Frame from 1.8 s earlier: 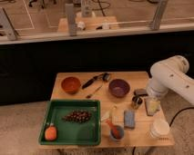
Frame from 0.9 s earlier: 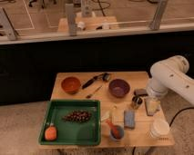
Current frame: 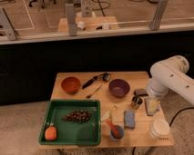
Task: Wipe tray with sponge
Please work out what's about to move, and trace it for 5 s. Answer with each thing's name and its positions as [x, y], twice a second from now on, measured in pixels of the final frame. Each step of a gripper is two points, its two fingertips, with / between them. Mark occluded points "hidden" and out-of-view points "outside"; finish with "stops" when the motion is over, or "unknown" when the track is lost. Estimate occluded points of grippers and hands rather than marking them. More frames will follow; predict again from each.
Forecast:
robot's right gripper: [150, 112]/[144, 90] [149, 113]/[137, 92] [148, 114]/[129, 100] [149, 118]/[128, 106] [149, 127]/[126, 117] [145, 127]/[123, 118] [140, 122]/[120, 115] [135, 117]/[117, 112] [134, 113]/[122, 109] [132, 112]/[130, 111] [141, 115]/[132, 111]

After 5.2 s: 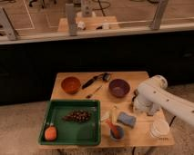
blue sponge: [127, 119] [127, 119] [127, 119] [126, 119] [126, 119] [125, 119] [125, 118] [123, 116] [119, 118] [117, 118] [111, 121]
robot's right gripper: [143, 117]/[130, 111] [145, 125]/[125, 114] [142, 127]/[123, 117] [138, 127]/[119, 117] [135, 126]/[117, 116] [133, 125]/[115, 116] [127, 122]/[120, 118] [124, 115]/[122, 114] [118, 118]/[117, 117] [117, 118]/[116, 118] [112, 121]/[111, 121]

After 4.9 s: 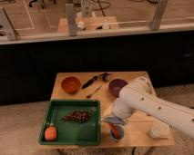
blue sponge: [115, 120] [95, 127] [86, 129] [83, 131] [83, 132] [84, 131] [85, 130] [81, 131] [79, 132] [82, 134] [85, 132]
robot's right gripper: [115, 120]/[113, 120] [96, 127]/[94, 127] [84, 130]/[82, 130] [83, 132]/[81, 132] [82, 133]/[81, 133] [83, 132]/[81, 132] [85, 131]/[83, 131] [80, 130]/[78, 130] [77, 133]/[75, 133] [79, 136]/[77, 136] [85, 133]/[83, 133]

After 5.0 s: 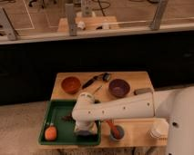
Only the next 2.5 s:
blue sponge: [85, 132] [83, 130] [76, 132] [78, 132] [80, 131] [81, 131]
robot's right gripper: [85, 133]/[83, 133] [82, 131]/[81, 131] [75, 133]/[74, 133] [80, 140]/[79, 140] [86, 133]/[85, 133] [76, 131]/[75, 131]

